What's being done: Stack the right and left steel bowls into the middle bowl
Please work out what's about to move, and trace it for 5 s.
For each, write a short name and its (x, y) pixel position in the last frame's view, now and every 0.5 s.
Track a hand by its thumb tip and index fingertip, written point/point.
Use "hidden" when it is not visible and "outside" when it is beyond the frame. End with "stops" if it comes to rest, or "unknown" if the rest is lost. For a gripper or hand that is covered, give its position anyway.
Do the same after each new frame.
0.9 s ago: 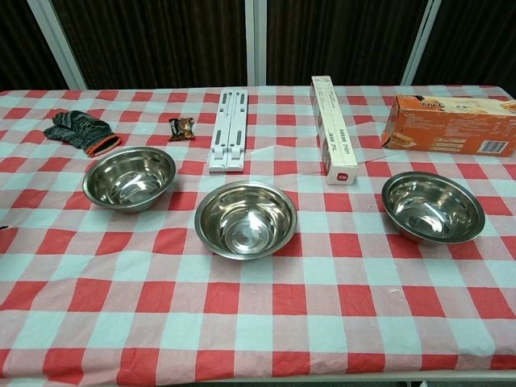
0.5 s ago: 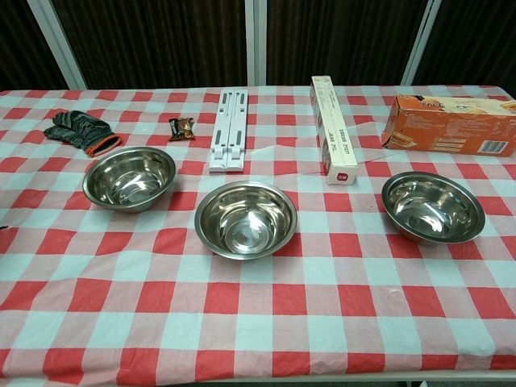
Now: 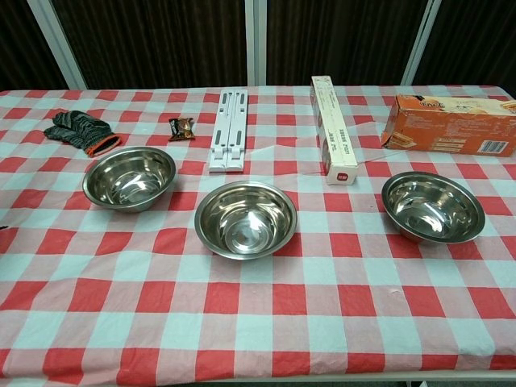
steel bowl: (433, 208) (433, 208) (433, 208) (433, 208) (432, 207) (425, 200) (410, 171) (316, 160) (259, 182) (237, 218) (244, 221)
right robot hand: outside (514, 173)/(485, 109) (479, 228)/(437, 162) (446, 258)/(407, 205) (425, 243)/(412, 223) (424, 230)/(419, 216) (411, 201)/(407, 189) (327, 193)/(318, 180) (276, 214)/(264, 201) (285, 224)/(251, 195) (375, 133)/(322, 73)

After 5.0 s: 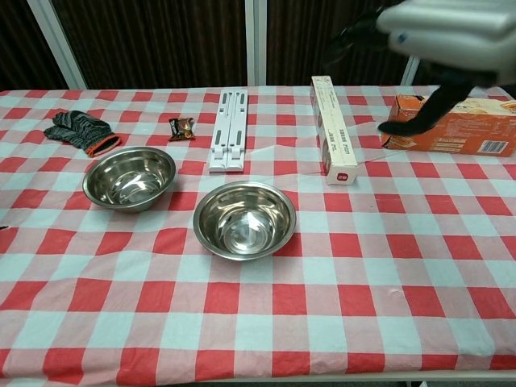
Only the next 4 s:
steel bowl: (130, 179) (130, 179) (130, 179) (129, 179) (126, 178) (139, 172) (161, 165) (225, 198) (241, 212)
left robot hand: outside outside (89, 219)/(132, 183) (111, 216)/(136, 194) (119, 212)/(117, 200) (128, 207)/(121, 198) (150, 210)/(141, 200) (199, 244)/(199, 233) (211, 248)/(241, 227)

